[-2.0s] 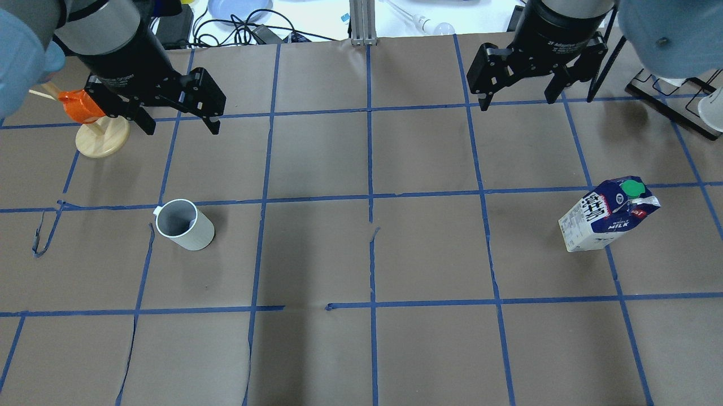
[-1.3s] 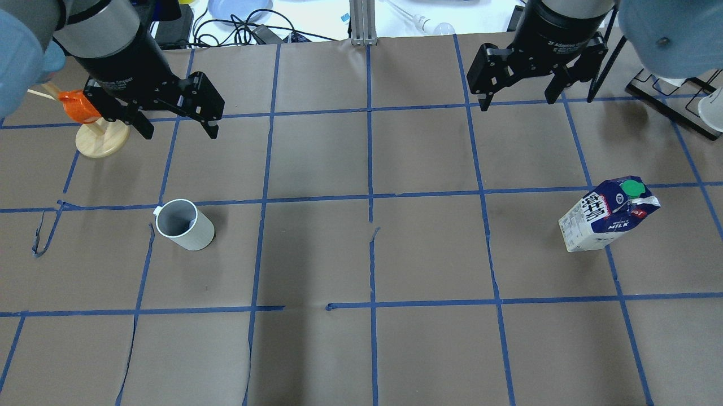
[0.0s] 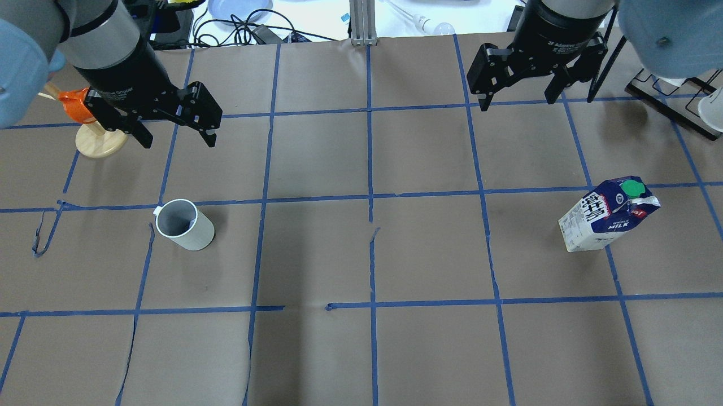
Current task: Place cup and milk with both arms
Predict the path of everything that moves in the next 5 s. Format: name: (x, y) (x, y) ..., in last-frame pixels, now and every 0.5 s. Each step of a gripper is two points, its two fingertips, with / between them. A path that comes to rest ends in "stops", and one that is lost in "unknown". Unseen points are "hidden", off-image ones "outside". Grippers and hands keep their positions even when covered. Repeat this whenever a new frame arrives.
robot's left gripper: (153, 144)/(211, 142) (152, 142)/(211, 140) (153, 142)/(212, 140) (130, 142)/(188, 137) (102, 168)/(156, 154) (104, 213)/(151, 196) (112, 235)/(156, 215) (126, 232)/(166, 212) (137, 236)/(176, 214) (150, 243)/(180, 225) (165, 238)/(171, 234)

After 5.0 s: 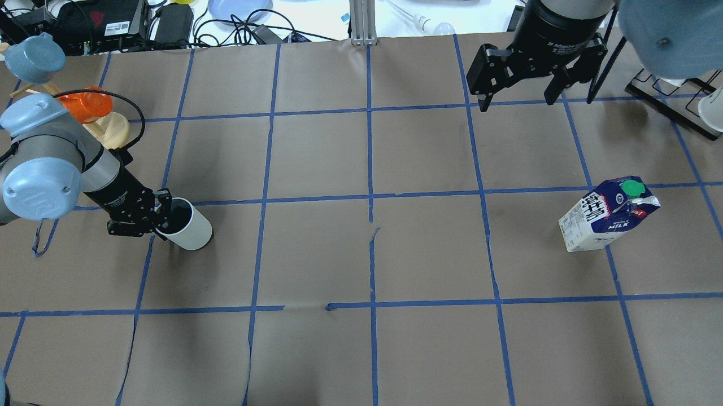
white mug: (183, 223) (200, 189) (264, 143) (319, 145) (350, 148) (363, 155) stops
robot's left gripper: (165, 238)/(171, 234) (180, 201)/(182, 200) (248, 159)/(250, 157) (310, 162)/(311, 160) (348, 162)/(349, 160) (355, 171)/(361, 161) (345, 170)/(364, 143) (294, 128)/(330, 101) (228, 95)/(275, 79) (190, 106)/(240, 93) (171, 138)/(222, 124)
robot's right gripper: (484, 106)/(545, 100) (484, 106)/(545, 100) (484, 107)/(545, 101) (484, 108)/(545, 103) (485, 109)/(545, 103) (485, 109)/(545, 104) (484, 111)/(544, 105) (540, 132)/(596, 127) (601, 168)/(651, 160) (605, 200)/(650, 191) (613, 201)/(636, 196)

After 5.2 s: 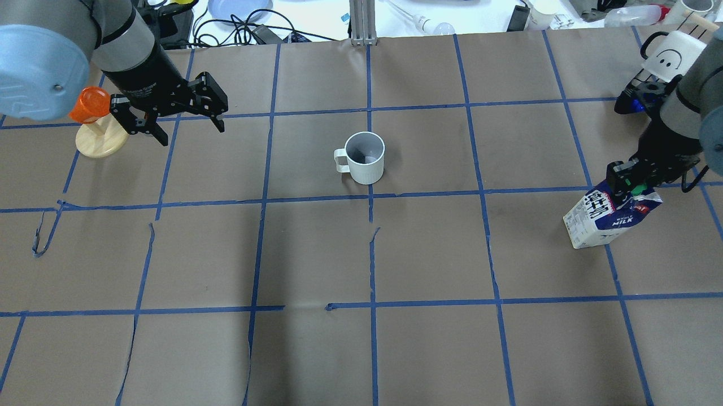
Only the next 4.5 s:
blue and white milk carton with green cap: (610, 211) (588, 180) (504, 133) (439, 128) (413, 137) stops
robot's left gripper: (169, 141)/(220, 128) (159, 142)/(213, 128) (148, 145)/(204, 133) (150, 154)/(206, 143) (151, 154)/(206, 143) (151, 154)/(206, 142) (150, 151)/(206, 139) (148, 147)/(204, 135) stops
robot's right gripper: (615, 199)/(635, 195) (597, 165)/(617, 162) (504, 117)/(524, 114) (432, 113)/(449, 111) (408, 123)/(426, 122) (401, 126)/(425, 125) (404, 110)/(452, 107) (448, 113)/(508, 107) (498, 112)/(562, 106) (499, 104)/(562, 97)

